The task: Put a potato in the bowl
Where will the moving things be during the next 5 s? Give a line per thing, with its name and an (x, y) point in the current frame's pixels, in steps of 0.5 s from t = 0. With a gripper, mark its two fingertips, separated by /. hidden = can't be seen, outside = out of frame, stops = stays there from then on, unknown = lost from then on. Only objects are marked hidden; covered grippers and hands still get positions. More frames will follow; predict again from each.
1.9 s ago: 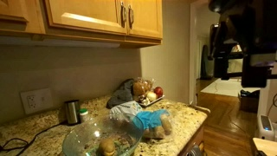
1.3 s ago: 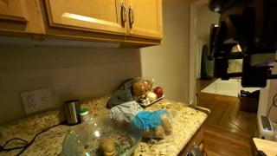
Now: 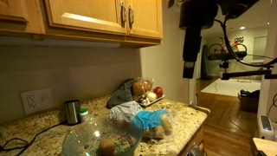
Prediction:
gripper: (189, 71)/(187, 76) (188, 71)/(186, 77) (186, 72)/(180, 78) (186, 77)/(175, 83) (189, 80)/(176, 86) (188, 88)/(176, 94) (188, 97)/(175, 103) (186, 102)/(172, 107) (183, 110)/(170, 114) (185, 116)/(171, 121) (181, 115)/(167, 119)

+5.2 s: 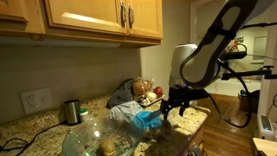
gripper: (180, 115)/(166, 119) (179, 115)/(165, 118) (178, 116)/(164, 119) (177, 117)/(163, 119) (175, 119)/(161, 121) (172, 121)/(157, 123) (172, 121)/(157, 123) (173, 122)/(158, 123) (174, 125)/(159, 126) (172, 127)/(162, 128) (171, 127)/(162, 128)

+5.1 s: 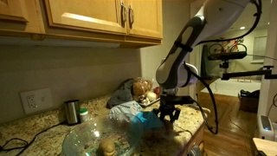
brown potato: (168, 125) (168, 120) (168, 115) (162, 100) (153, 95) (147, 90) (143, 84) (137, 88) (132, 101) (133, 109) (135, 117)
gripper: (171, 127)/(162, 128) (168, 122)/(160, 124) (169, 115)/(161, 118) (162, 100)/(155, 103) (152, 96)/(145, 98) (143, 91)/(138, 94) (139, 86)/(136, 89) (133, 90)/(130, 92) (129, 104)/(126, 107) (130, 116)/(128, 120) (132, 121)/(131, 127)

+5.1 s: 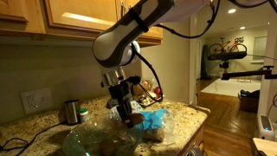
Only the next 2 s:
brown potato: (135, 119) (134, 119) (132, 122) (130, 125) (113, 135)
gripper: (132, 122)/(131, 127) (130, 122)/(130, 127) (128, 125)/(128, 131) (128, 127)/(127, 134) (127, 123)/(126, 134)

